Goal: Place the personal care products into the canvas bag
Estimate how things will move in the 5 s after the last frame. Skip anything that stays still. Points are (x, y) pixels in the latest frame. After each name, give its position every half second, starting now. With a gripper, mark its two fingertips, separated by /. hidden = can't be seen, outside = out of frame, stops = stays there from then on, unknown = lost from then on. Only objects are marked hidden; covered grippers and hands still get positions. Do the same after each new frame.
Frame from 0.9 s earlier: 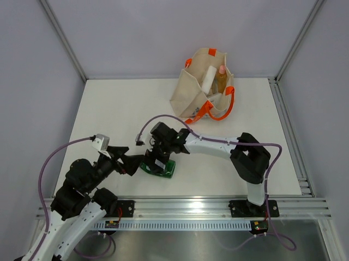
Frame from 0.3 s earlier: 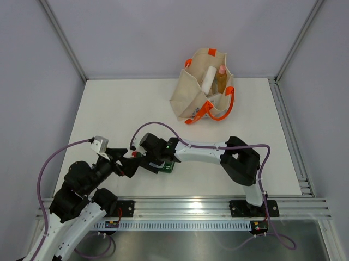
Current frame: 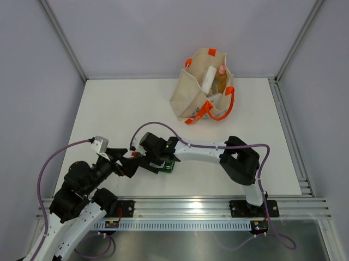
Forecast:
green bottle with red cap: (156, 162) (159, 161) (162, 160) (163, 160) (159, 158) (156, 156) (156, 155) (160, 152) (165, 156) stops
robot's left gripper: (127, 149)/(143, 157) (127, 149)/(142, 157) (126, 149)/(141, 158) (125, 149)/(139, 159) (125, 149)/(139, 159) (125, 149)/(139, 159) (125, 149)/(139, 159) (125, 149)/(139, 158) (135, 158)/(146, 147) (147, 170)/(154, 153) (155, 162)/(162, 147)
robot's right gripper: (152, 169)/(159, 152) (156, 169)/(161, 152) (163, 168)/(167, 150) (172, 168)/(175, 150) (171, 167)/(174, 149) (168, 165)/(170, 147) (168, 164)/(169, 148) (173, 162)/(176, 149) (174, 166)/(177, 156) stops

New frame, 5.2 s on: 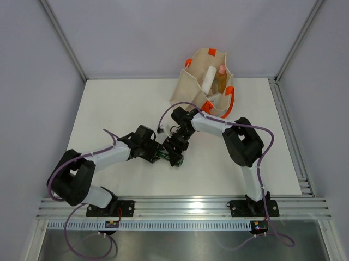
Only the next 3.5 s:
green bottle with red cap: (166, 156) (164, 154) (161, 153) (181, 99) (202, 75) (210, 86) (213, 96) (213, 96)
robot's left gripper: (159, 158)/(163, 149) (162, 153)/(166, 146) (157, 153)/(161, 148) (175, 90)/(180, 92) (208, 58)/(213, 60) (202, 63)/(217, 64) (186, 49)/(202, 49) (143, 110)/(160, 120)
robot's right gripper: (172, 165)/(177, 156) (175, 163)/(180, 152) (184, 134)/(191, 118) (233, 107)/(252, 95) (241, 112)/(259, 106) (240, 111)/(258, 105) (240, 112)/(257, 106) (253, 103)/(272, 106)

